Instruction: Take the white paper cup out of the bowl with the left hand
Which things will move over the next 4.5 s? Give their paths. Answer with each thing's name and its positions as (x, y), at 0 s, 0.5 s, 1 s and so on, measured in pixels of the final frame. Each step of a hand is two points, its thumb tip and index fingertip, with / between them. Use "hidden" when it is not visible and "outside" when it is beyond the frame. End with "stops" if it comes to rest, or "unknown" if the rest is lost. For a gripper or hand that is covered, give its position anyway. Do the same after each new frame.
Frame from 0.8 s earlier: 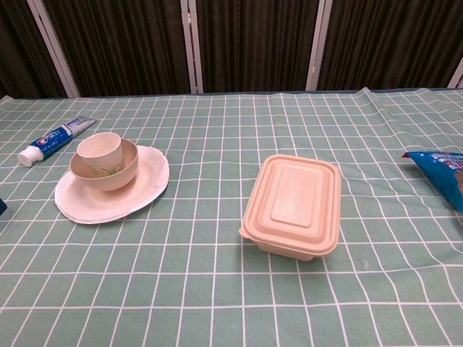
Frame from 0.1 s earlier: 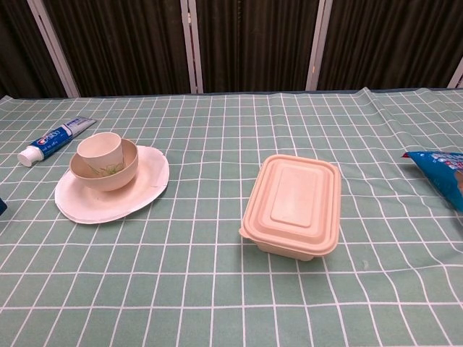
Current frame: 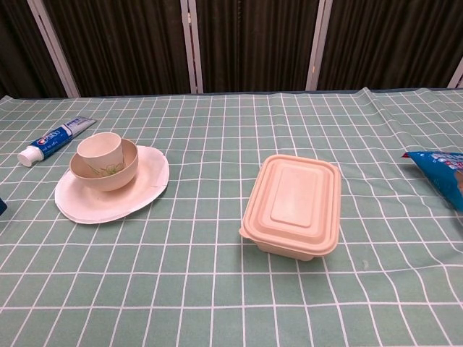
white paper cup: (103, 157) (103, 157) (103, 157) (103, 157) (103, 157) (100, 137) (95, 148) (91, 218) (92, 250) (92, 249)
left robot hand: outside outside (38, 153)/(47, 121) (76, 158)/(81, 138) (91, 165)/(93, 153) (85, 150)/(86, 142) (73, 166)/(75, 161) (60, 240)/(64, 236) (64, 268)/(69, 265) (51, 262)/(111, 181)

